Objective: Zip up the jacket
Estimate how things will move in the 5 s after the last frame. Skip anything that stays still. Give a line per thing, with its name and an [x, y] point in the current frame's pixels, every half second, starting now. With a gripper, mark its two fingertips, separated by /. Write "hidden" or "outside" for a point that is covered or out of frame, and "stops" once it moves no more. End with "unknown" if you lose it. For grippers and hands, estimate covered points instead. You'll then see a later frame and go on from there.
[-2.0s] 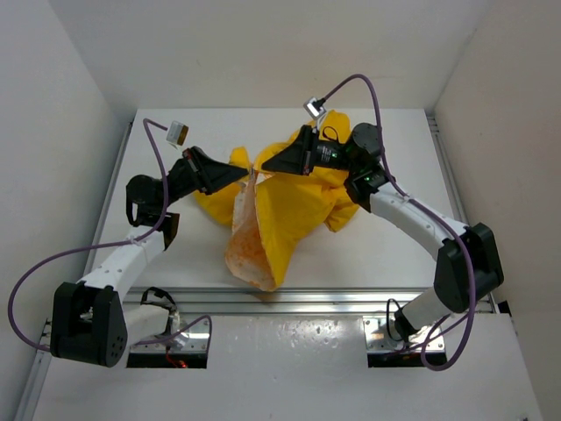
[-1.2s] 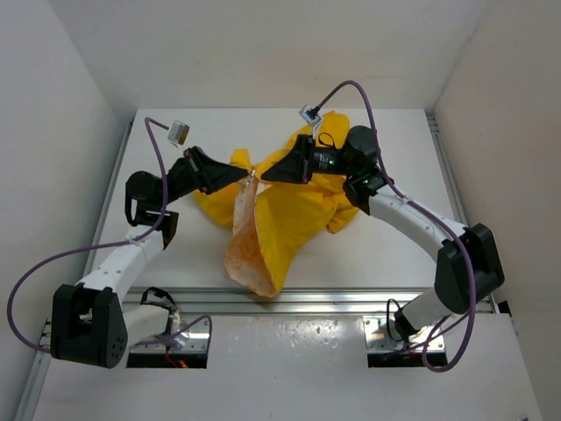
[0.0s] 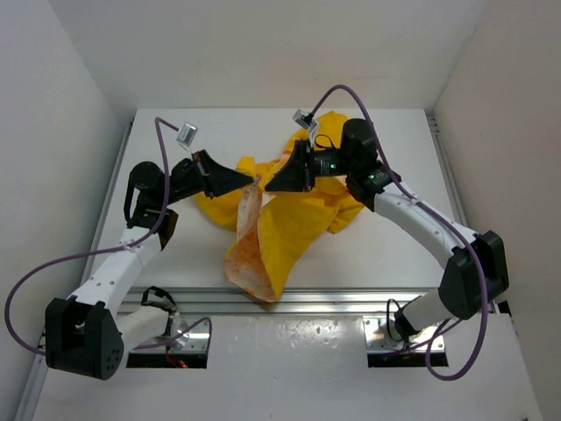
robot's left gripper: [252, 177]/[252, 177] [256, 173]/[256, 173] [258, 174]/[258, 174] [258, 178]/[258, 178] [256, 172]/[256, 172] [256, 170]/[256, 170] [255, 169]/[255, 169] [254, 169]/[254, 169] [257, 174]/[257, 174] [253, 162]/[258, 167] [236, 181]/[242, 197]
robot's right gripper: [265, 187]/[265, 186] [264, 185]/[264, 185] [262, 194]/[262, 193] [266, 203]/[266, 203] [268, 204]/[268, 199] [265, 185]/[265, 181] [262, 175]/[262, 175] [262, 178]/[262, 178] [261, 191]/[261, 191] [263, 209]/[263, 209] [275, 219]/[275, 219]

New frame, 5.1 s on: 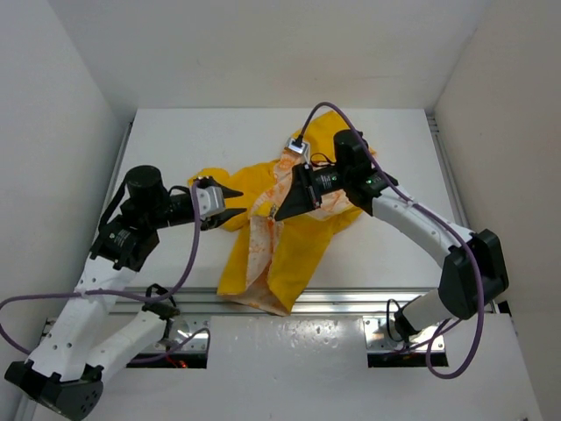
robot's left gripper: [244, 195]/[247, 209] [268, 216]/[267, 230] [274, 210]/[274, 222] [273, 210]/[273, 215] [273, 212]/[274, 216] [274, 205]/[275, 211] [272, 204]/[273, 223] [277, 205]/[277, 224] [281, 216]/[279, 234] [285, 218]/[284, 234] [287, 222]/[286, 233]
robot's right gripper: [275, 217]/[275, 217] [274, 215]/[274, 215] [273, 213]/[273, 213] [274, 215]/[274, 215] [275, 218]/[274, 218] [276, 229]/[276, 229] [278, 229]/[278, 229] [287, 239]/[287, 239] stops

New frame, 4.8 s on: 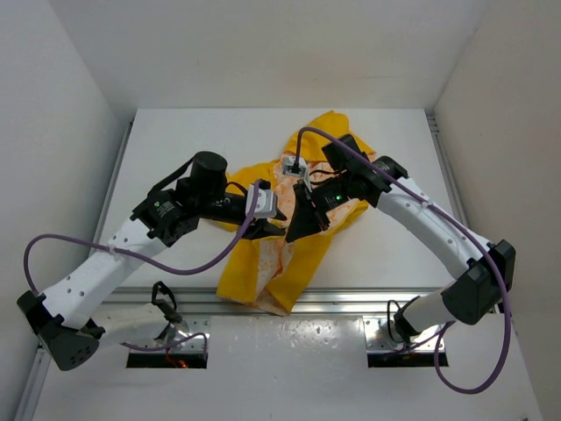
robot's left gripper: [287, 221]/[286, 233] [287, 226]/[287, 231] [285, 230]/[285, 230] [288, 227]/[288, 227] [290, 228]/[290, 228] [286, 222]/[286, 222] [277, 192]/[277, 192] [269, 174]/[269, 174] [267, 170]/[267, 170] stops
robot's right gripper: [286, 239]/[286, 238] [286, 237]/[285, 237] [284, 236]/[284, 235] [285, 242]/[285, 241] [288, 245]/[288, 244] [285, 241]/[284, 241] [302, 233]/[303, 227] [281, 187]/[284, 194] [274, 181]/[276, 190] [271, 184]/[275, 197] [278, 170]/[280, 177]

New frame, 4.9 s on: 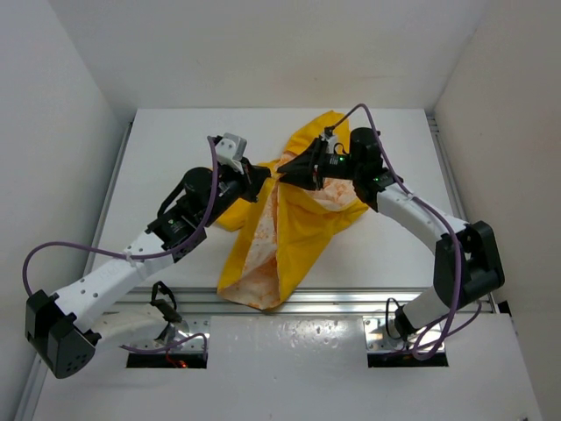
robot's left gripper: [268, 168]/[268, 168] [270, 169]/[270, 169] [271, 170]/[271, 170] [272, 175]/[272, 175] [272, 173]/[272, 173] [271, 169]/[271, 169] [271, 169]/[271, 169] [273, 172]/[273, 172] [274, 175]/[274, 175] [281, 179]/[281, 179] [281, 189]/[281, 189]
robot's right gripper: [278, 170]/[280, 177] [277, 170]/[278, 174] [277, 172]/[277, 172] [287, 194]/[287, 194] [279, 208]/[283, 211] [275, 199]/[285, 202] [266, 192]/[276, 196] [264, 193]/[270, 195] [267, 191]/[270, 192] [284, 200]/[285, 199] [308, 221]/[309, 220]

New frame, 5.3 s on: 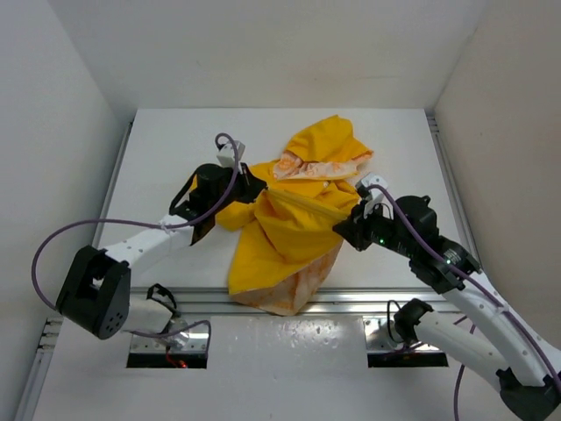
yellow jacket: [291, 214] [285, 215] [271, 207] [225, 183] [248, 199] [290, 230] [300, 239] [301, 239] [301, 235] [302, 231] [302, 230]
robot's left gripper: [263, 181]/[263, 181] [245, 149]/[245, 149] [200, 102]/[200, 102] [161, 103]/[161, 103] [249, 128]/[249, 128] [272, 154]/[272, 154] [278, 159]/[278, 159] [280, 159]/[280, 159] [274, 169]/[274, 169] [273, 127]/[273, 127] [214, 105]/[245, 115]
robot's right gripper: [335, 226]/[336, 225] [366, 220]/[367, 219] [394, 211]/[395, 210] [378, 205]/[403, 194] [318, 181]/[337, 160] [290, 174]/[302, 141] [281, 192]/[285, 160] [285, 181]/[285, 180] [304, 196]/[305, 195] [318, 168]/[323, 162] [347, 164]/[375, 147]

